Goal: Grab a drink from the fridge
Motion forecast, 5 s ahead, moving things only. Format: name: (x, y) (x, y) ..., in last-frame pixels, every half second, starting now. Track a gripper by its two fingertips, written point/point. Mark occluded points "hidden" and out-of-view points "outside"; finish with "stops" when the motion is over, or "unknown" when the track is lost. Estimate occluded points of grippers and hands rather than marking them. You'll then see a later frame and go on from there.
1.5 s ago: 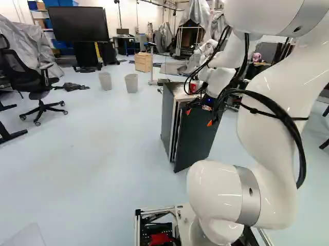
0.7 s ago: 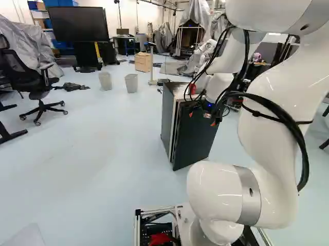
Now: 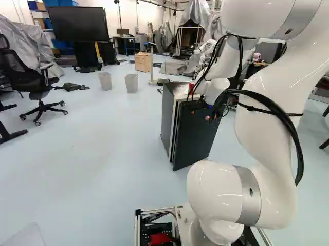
robot's right gripper: (193, 113)/(213, 118) (193, 113)/(211, 117) (189, 112)/(208, 116) (186, 110)/(204, 114) (183, 109)/(201, 112) (182, 109)/(200, 112) (184, 111)/(203, 115) (185, 106)/(204, 109) (184, 96)/(203, 99) (185, 85)/(204, 88) (182, 83)/(201, 84)

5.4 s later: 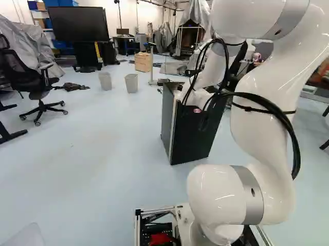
robot's right gripper: (181, 86)/(199, 86) (181, 87)/(199, 87) (183, 85)/(200, 86) (185, 84)/(198, 85) (188, 83)/(194, 83) (189, 79)/(195, 79) (189, 76)/(195, 76) (188, 77)/(194, 77) (186, 79)/(192, 79) (182, 84)/(189, 85) (179, 93)/(186, 93)

